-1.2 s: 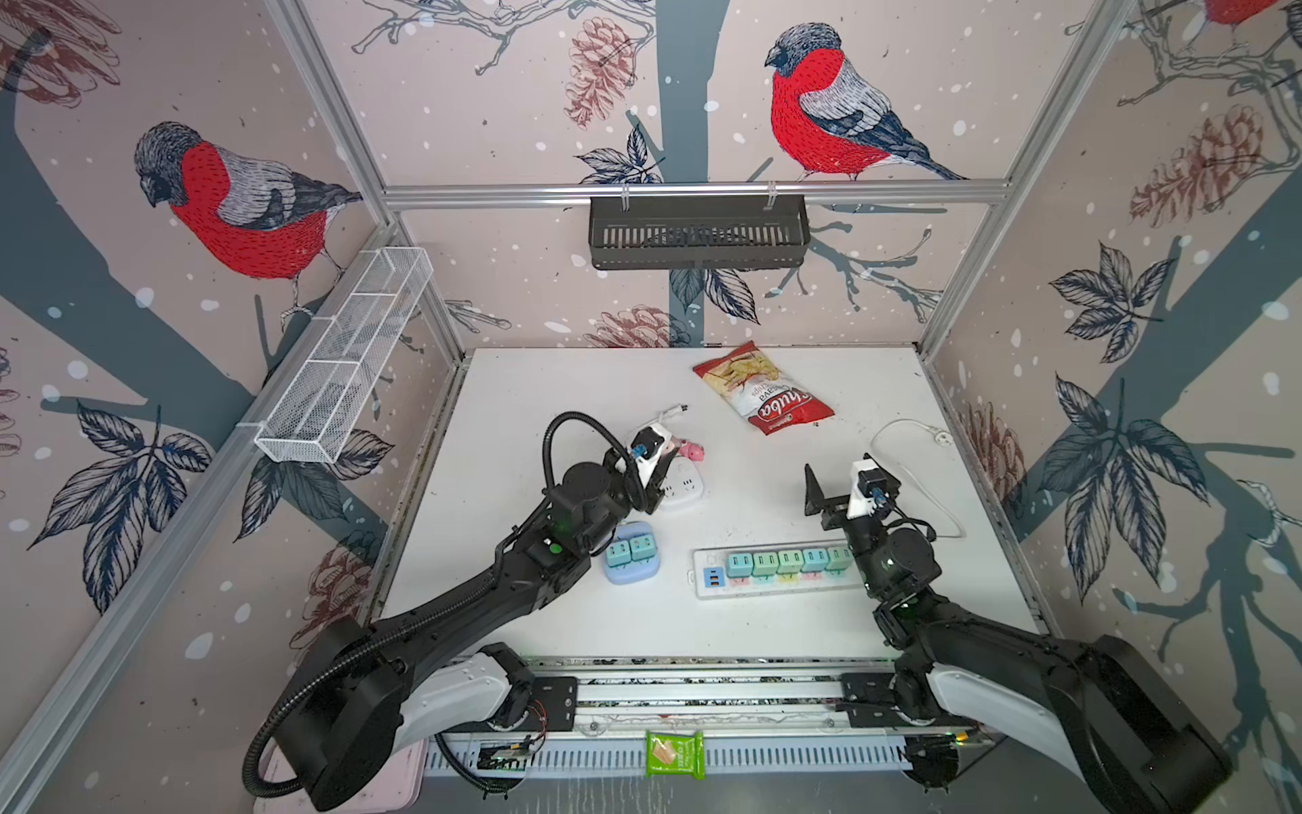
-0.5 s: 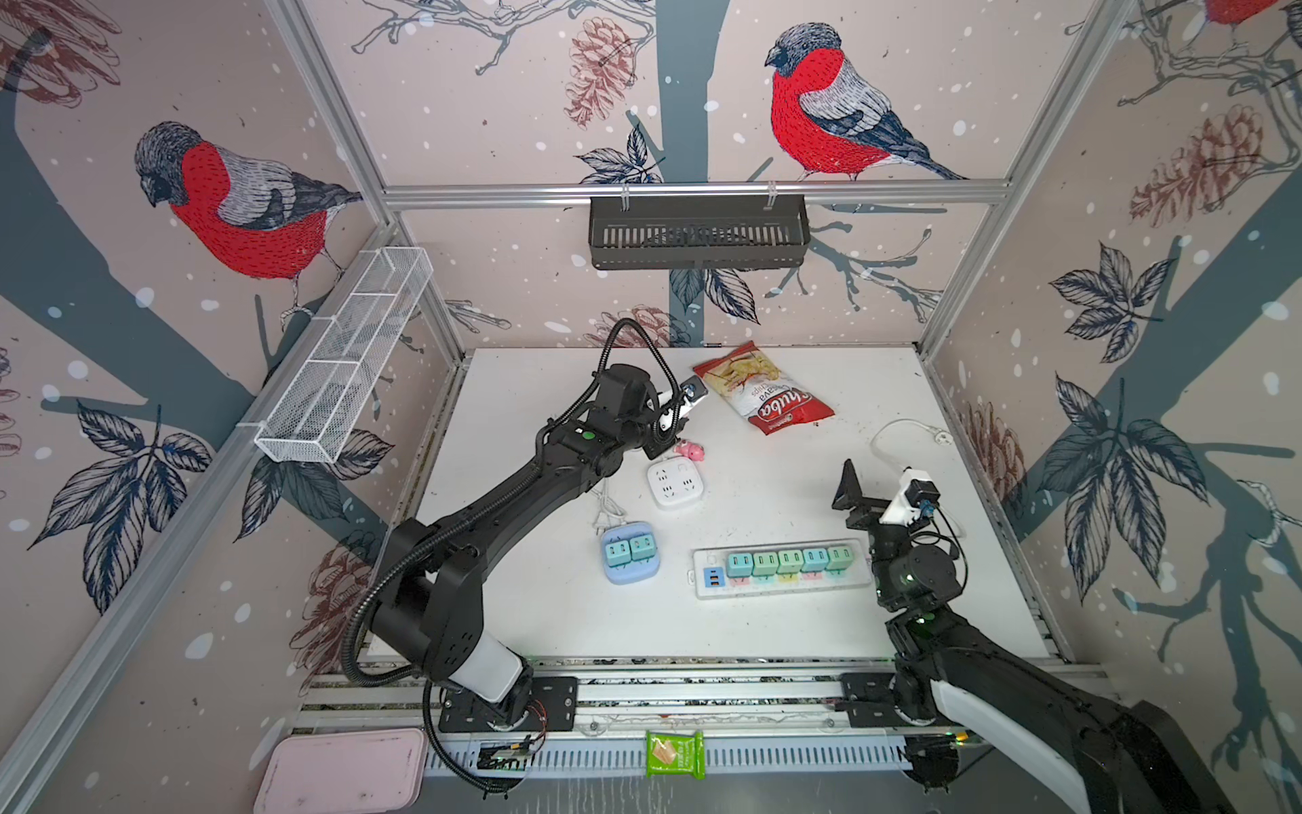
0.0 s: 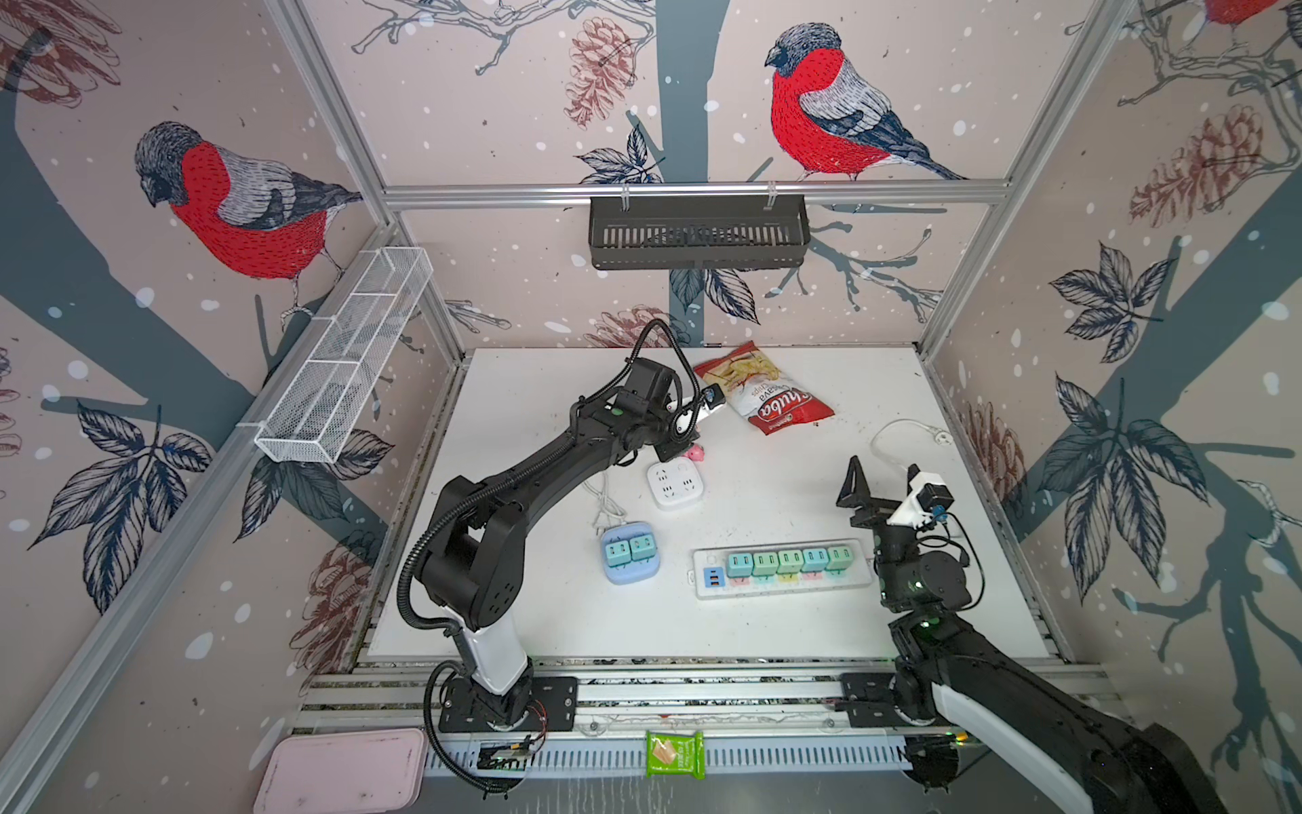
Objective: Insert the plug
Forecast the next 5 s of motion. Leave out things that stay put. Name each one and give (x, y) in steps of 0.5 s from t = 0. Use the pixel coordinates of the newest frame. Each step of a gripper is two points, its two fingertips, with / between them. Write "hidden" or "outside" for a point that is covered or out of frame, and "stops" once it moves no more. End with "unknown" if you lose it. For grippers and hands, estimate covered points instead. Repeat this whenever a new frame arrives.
pink plug: (688, 450) hidden hidden hidden hidden hidden hidden hidden hidden (700, 486) (700, 486)
robot's left gripper: (691, 423)/(697, 436) (703, 442)/(709, 455) (704, 465)/(710, 477) (696, 462)/(703, 473) (695, 462)/(702, 473) (692, 465)/(700, 475) (694, 468)/(701, 480) (687, 473)/(694, 484) (698, 477)/(705, 488) (708, 479)/(716, 489) (698, 441)/(727, 480)
robot's right gripper: (854, 458)/(910, 466) (843, 460)/(894, 466) stops

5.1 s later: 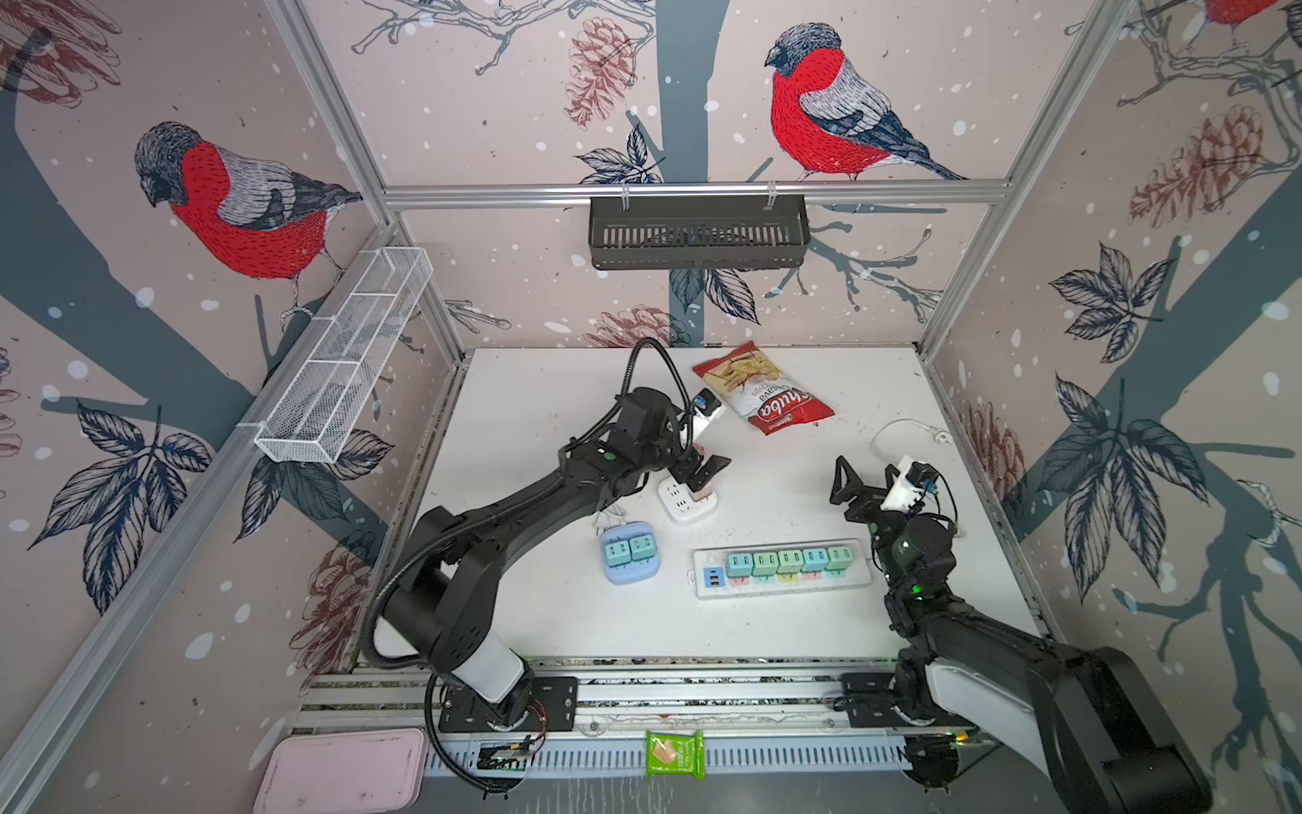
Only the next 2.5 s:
robot's left gripper: (695, 421)/(727, 459) (568, 390)/(618, 397) (506, 485)/(559, 479) (495, 485)/(549, 478) (493, 468)/(545, 462) (492, 458)/(543, 451)
robot's right gripper: (840, 458)/(887, 466) (877, 440)/(920, 458) (897, 419)/(946, 447) (892, 473)/(947, 495) (864, 459)/(918, 468) (862, 451)/(915, 462)

